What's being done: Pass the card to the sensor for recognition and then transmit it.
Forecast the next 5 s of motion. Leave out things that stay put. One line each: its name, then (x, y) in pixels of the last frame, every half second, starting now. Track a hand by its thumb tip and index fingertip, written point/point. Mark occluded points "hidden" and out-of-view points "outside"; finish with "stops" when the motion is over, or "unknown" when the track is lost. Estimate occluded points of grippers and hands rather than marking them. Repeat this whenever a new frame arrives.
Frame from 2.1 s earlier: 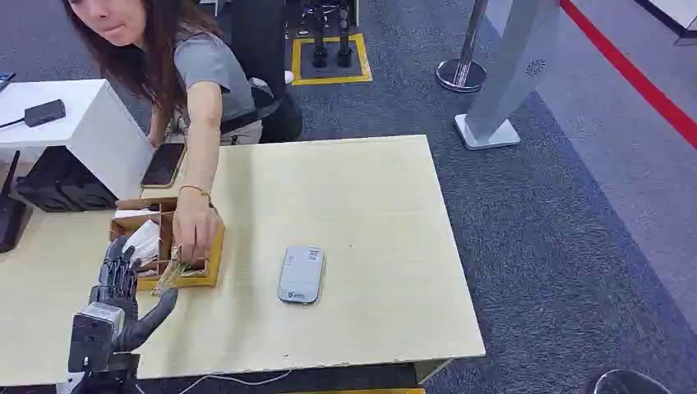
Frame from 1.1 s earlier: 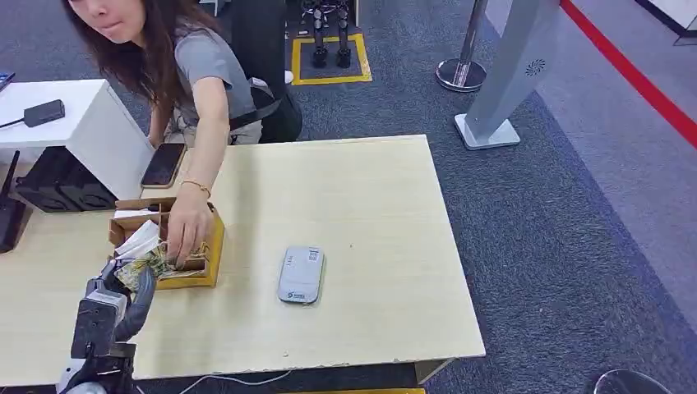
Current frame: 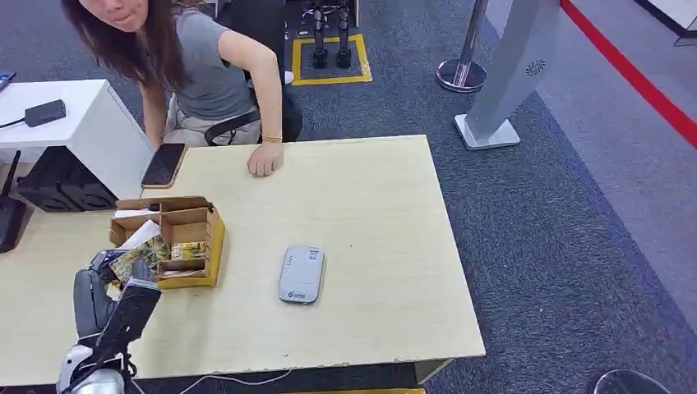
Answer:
yellow-green patterned card: (139, 258) (164, 247) (199, 241) (235, 244) (258, 256) (256, 259) (247, 257) (255, 256) (259, 258) (264, 260) (270, 261)
grey five-fingered robot hand: (141, 262)/(125, 251) (166, 250)/(153, 241) (202, 244)/(194, 237) (238, 248)/(236, 241) (259, 263)/(263, 255) (258, 265)/(263, 258) (251, 263)/(257, 255) (259, 262)/(265, 255) (265, 264)/(271, 257) (269, 266)/(276, 259) (276, 268)/(283, 261)

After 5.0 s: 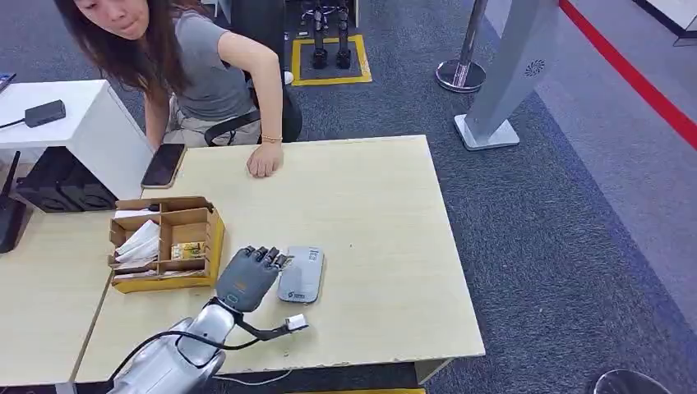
yellow-green patterned card: (270, 261) (282, 264) (288, 268) (292, 272) (296, 275) (296, 275) (286, 265) (235, 214) (233, 212) (233, 210) (234, 203)
grey five-fingered robot hand: (276, 268)/(283, 261) (289, 271)/(297, 266) (294, 274)/(303, 269) (298, 279)/(308, 274) (303, 283)/(313, 279) (303, 283)/(313, 279) (292, 273)/(301, 268) (240, 221)/(246, 214) (237, 220)/(245, 213) (237, 219)/(245, 212) (228, 217)/(241, 182)
human hand on the right: (249, 167)/(254, 175) (249, 167)/(254, 175) (249, 167)/(254, 175) (250, 167)/(254, 175) (251, 167)/(254, 175) (261, 174)/(265, 195) (264, 180)/(269, 209) (235, 180)/(249, 205) (234, 202)/(246, 209) (234, 202)/(245, 208) (231, 194)/(242, 200)

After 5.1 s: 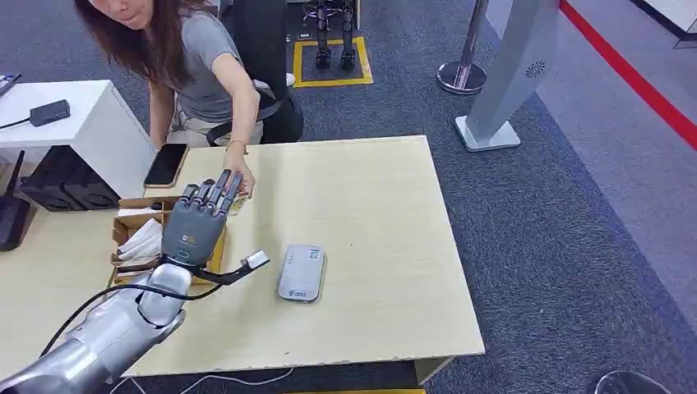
yellow-green patterned card: (234, 201) (220, 177) (212, 162) stops
grey five-fingered robot hand: (225, 217)/(240, 174) (218, 214)/(229, 171) (216, 224)/(228, 182) (230, 255)/(249, 215) (246, 284)/(271, 244) (244, 298)/(270, 256) (224, 297)/(239, 242) (216, 294)/(227, 236) (211, 292)/(221, 234) (207, 293)/(217, 235) (196, 297)/(205, 237)
human hand on the right: (230, 192)/(242, 198) (217, 167)/(225, 176) (208, 155)/(211, 165) (209, 160)/(208, 172) stops

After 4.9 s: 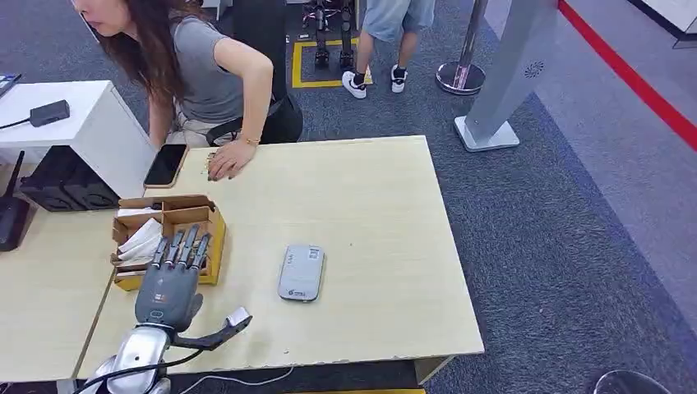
grey five-fingered robot hand: (199, 295)/(208, 235) (185, 304)/(192, 244) (170, 313)/(176, 253) (156, 315)/(159, 253) (157, 309)/(159, 249) (165, 305)/(167, 247) (170, 303)/(172, 246) (173, 301)/(175, 245) (173, 301)/(175, 245) (173, 301)/(175, 245) (174, 295)/(175, 249)

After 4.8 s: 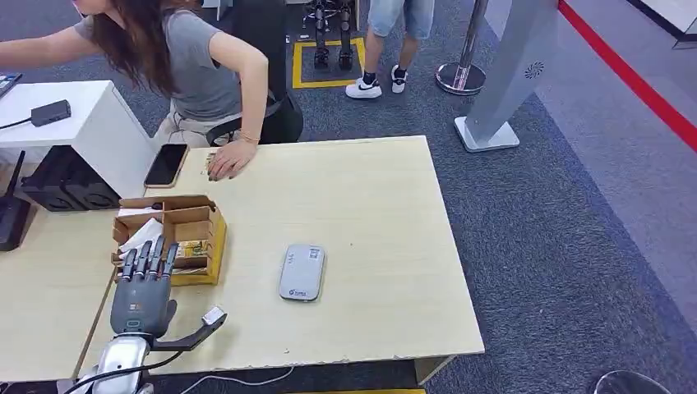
pinkish-brown patterned card: (182, 271) (182, 271) (182, 271) (182, 270) (186, 266) (190, 259) (194, 233) (188, 199) (181, 166) (188, 144) (236, 164)
grey five-fingered robot hand: (173, 301)/(175, 245) (175, 284)/(175, 255) (177, 274)/(175, 262) (178, 274)/(176, 263) (180, 272)/(178, 264) (187, 266)/(186, 255) (193, 245)/(190, 228) (182, 227)/(174, 195) (172, 209)/(159, 162) (165, 198)/(149, 139) (172, 210)/(158, 150)
human hand on the right: (211, 161)/(210, 177) (211, 161)/(210, 177) (210, 162)/(209, 177) (210, 162)/(207, 177) (210, 161)/(206, 176) (211, 161)/(213, 178) (206, 165)/(221, 180) (200, 154)/(210, 168) (194, 144)/(199, 155) (200, 139)/(202, 147) (243, 149)/(246, 155)
human hand on the left: outside outside outside outside outside outside (59, 42)/(47, 34) (96, 68)/(86, 65) (133, 94)/(125, 96) (165, 118)/(160, 124) (176, 132)/(172, 138)

